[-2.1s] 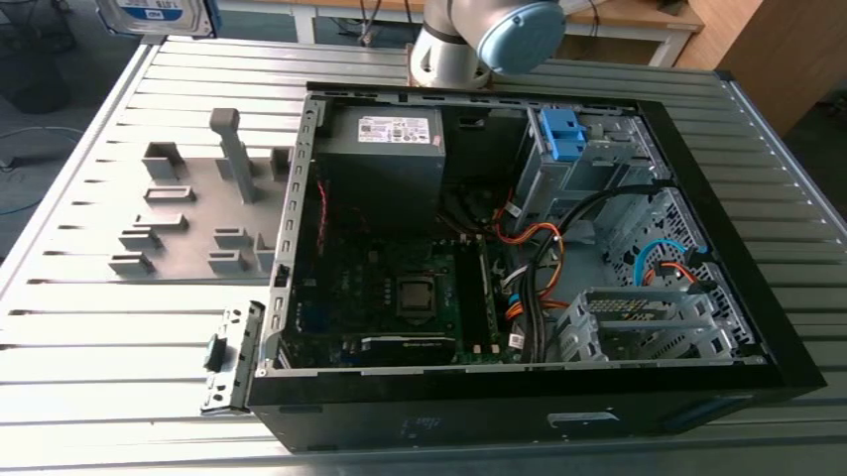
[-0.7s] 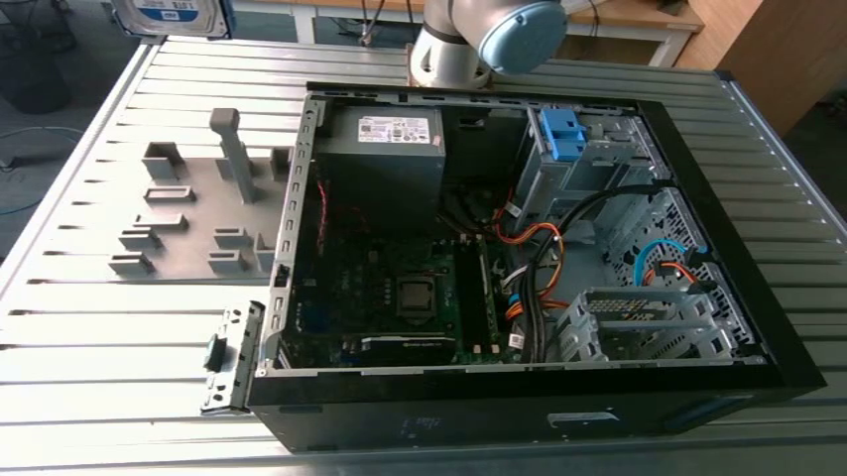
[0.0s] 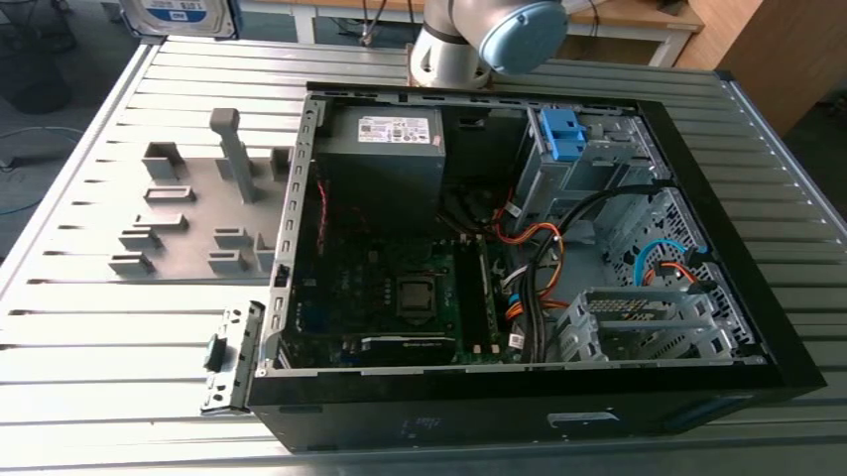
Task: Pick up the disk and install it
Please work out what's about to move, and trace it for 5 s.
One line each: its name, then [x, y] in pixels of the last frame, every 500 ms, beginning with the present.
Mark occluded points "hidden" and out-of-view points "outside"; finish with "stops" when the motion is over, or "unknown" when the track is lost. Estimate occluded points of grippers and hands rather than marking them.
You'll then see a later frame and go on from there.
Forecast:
hard disk in blue caddy: [181, 19] [188, 19] [195, 19] [202, 19] [209, 19] [217, 19] [224, 19] [231, 19] [238, 20] [245, 20] [253, 20]

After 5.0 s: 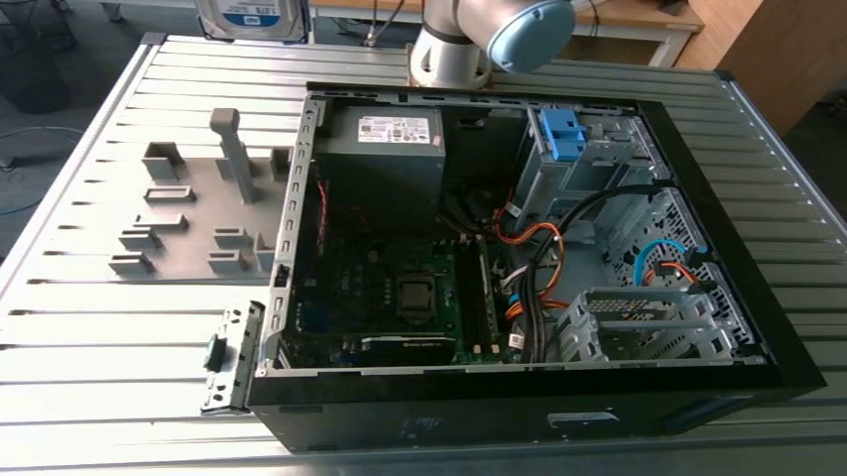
hard disk in blue caddy: [253, 20] [259, 20] [266, 20] [273, 20] [279, 20] [287, 21] [294, 21] [300, 21] [307, 21] [316, 21] [323, 21]

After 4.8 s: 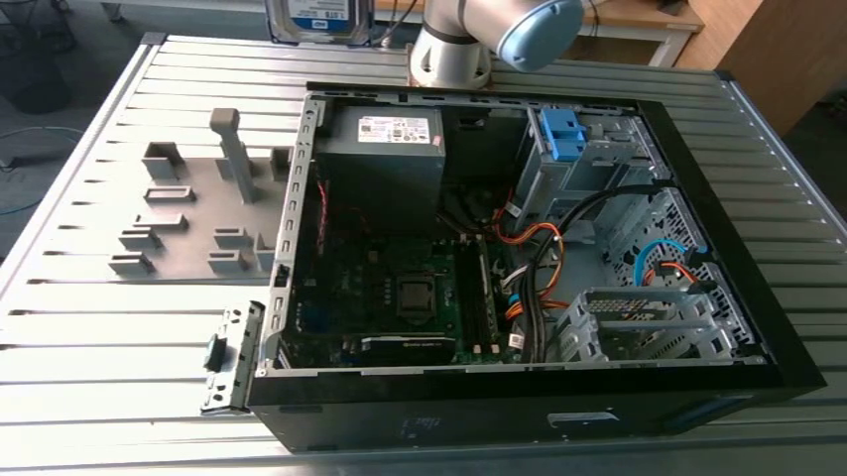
hard disk in blue caddy: [320, 21] [327, 22] [334, 22] [341, 22] [348, 22] [355, 22] [368, 22] [376, 23] [384, 24] [393, 24] [404, 24]

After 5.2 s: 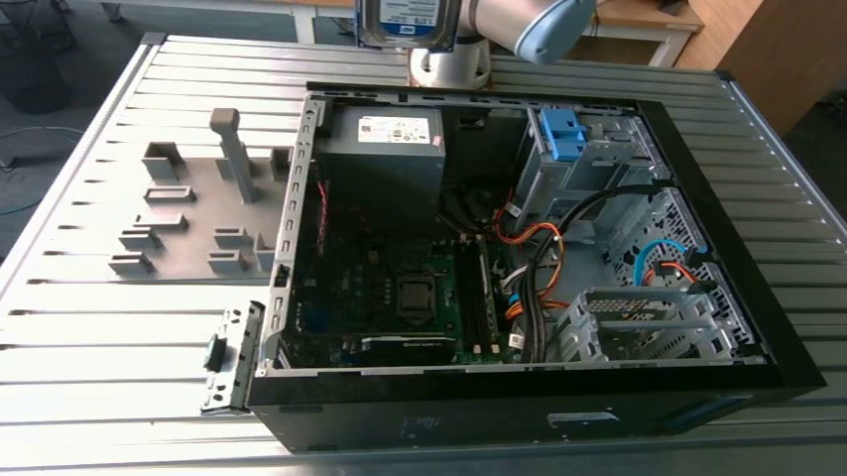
hard disk in blue caddy: [408, 24] [418, 25] [428, 25] [438, 25] [449, 25] [455, 26] stops

